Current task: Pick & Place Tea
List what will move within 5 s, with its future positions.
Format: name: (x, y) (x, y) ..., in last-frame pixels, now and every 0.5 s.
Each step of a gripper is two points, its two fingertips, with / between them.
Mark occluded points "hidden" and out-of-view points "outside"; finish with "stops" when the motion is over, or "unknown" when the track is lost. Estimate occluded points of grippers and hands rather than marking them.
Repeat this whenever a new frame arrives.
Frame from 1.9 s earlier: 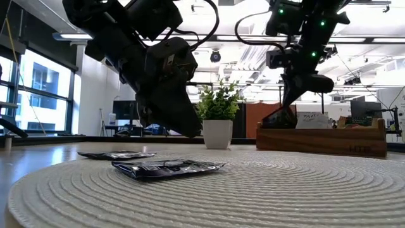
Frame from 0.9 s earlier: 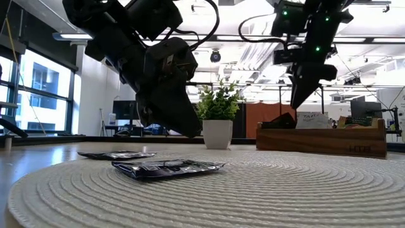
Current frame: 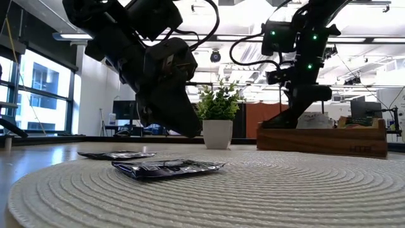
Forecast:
black tea packet: (280, 125) (278, 110) (289, 119) (284, 123) stops
black tea packet: (167, 168) (167, 168) (167, 168) (167, 168) (167, 168) (167, 168) (167, 168) (167, 168) (167, 169) (173, 169) (178, 169)
robot's left gripper: (194, 136)/(198, 129) (193, 136)/(198, 130) (194, 135)/(199, 129) (194, 136)/(198, 129) (195, 135)/(199, 128) (194, 132)/(197, 123) (181, 85)/(180, 76) (119, 76)/(119, 76) (114, 89)/(114, 89) stops
robot's right gripper: (291, 123)/(291, 122) (286, 99)/(285, 99) (298, 113)/(298, 113) (290, 115)/(289, 114) (269, 90)/(269, 90) (266, 49)/(266, 49) (235, 101)/(235, 101) (197, 119)/(197, 120) (191, 162)/(197, 167) (195, 166)/(196, 166) (196, 94)/(196, 95)

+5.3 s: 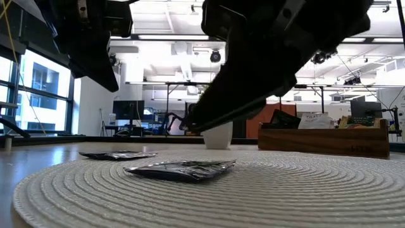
black tea packet: (182, 170) (170, 170) (166, 162) (221, 131) (277, 100) (285, 118) (283, 124) (280, 129) stops
black tea packet: (118, 155) (111, 155) (110, 155) (122, 155) (134, 155) stops
round woven placemat: (223, 187) (211, 188) (210, 188) (227, 186) (244, 184) stops
robot's right gripper: (194, 124)/(193, 129) (198, 190)/(199, 181) (201, 189)/(201, 188) (249, 71)/(249, 70) (280, 90)/(280, 90) (288, 109)/(288, 109) (285, 115)/(284, 111) (278, 110)/(277, 102) (206, 77)/(206, 73) (172, 82)/(176, 89) (174, 88)/(178, 94)

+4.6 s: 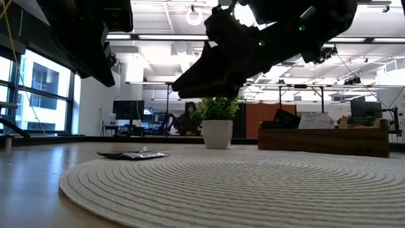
black tea packet: (134, 155) (134, 155) (134, 155) (137, 155) (141, 154) (151, 150) (244, 83) (282, 115) (279, 126) stops
round woven placemat: (244, 184) (244, 184) (244, 184) (244, 184) (245, 184) (249, 184) (256, 184) stops
robot's left gripper: (112, 84)/(111, 84) (112, 84)/(112, 84) (113, 82)/(113, 82) (117, 78)/(117, 78) (121, 78)/(121, 78) (122, 77)/(122, 77) stops
robot's right gripper: (172, 85)/(178, 93) (174, 87)/(178, 95) (152, 120)/(159, 127) (152, 151)/(160, 151) (159, 150)/(168, 152) (174, 157)/(174, 157) (246, 74)/(246, 74) (287, 103)/(287, 102) (283, 118)/(283, 116) (262, 101)/(266, 97) (266, 120)/(266, 120)

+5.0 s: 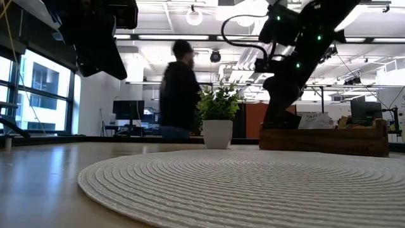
black tea packet: (287, 123) (290, 124) (292, 125) (292, 125) (292, 125) (293, 125) (293, 125) (293, 124) (294, 124) (296, 124) (298, 120)
black tea packet: (279, 131) (282, 131) (283, 132) (283, 132) (283, 132) (284, 132) (285, 132) stops
black tea packet: (280, 128) (285, 127) (288, 127) stops
robot's right gripper: (266, 120)/(266, 120) (270, 119)/(270, 119) (276, 107)/(276, 107) (279, 98)/(279, 98) (274, 120)/(276, 117) (278, 127)/(281, 123) (283, 129)/(283, 128) (280, 118)/(280, 118) (284, 116)/(285, 115) (289, 115)/(292, 112) (292, 104)/(296, 102)

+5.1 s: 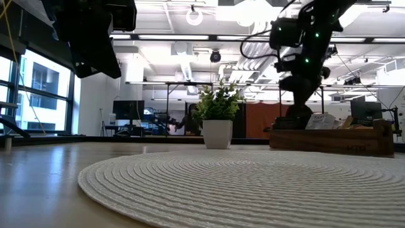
black tea packet: (299, 119) (297, 119) (296, 120) (290, 126) stops
robot's left gripper: (118, 75)/(118, 75) (117, 75)/(117, 75) (117, 75)/(117, 75) (118, 75)/(118, 75) (138, 41)/(138, 41) (100, 36)/(100, 36) (101, 49)/(101, 49) (96, 56)/(96, 55) (98, 60)/(98, 60) stops
robot's right gripper: (295, 108)/(299, 105) (296, 113)/(296, 113) (290, 115)/(290, 115) (280, 114)/(283, 114) (283, 53)/(285, 55) (310, 42)/(307, 47) (321, 26)/(316, 33) (321, 24)/(316, 30) (312, 34)/(308, 40) (312, 34)/(308, 40) (316, 38)/(310, 44)

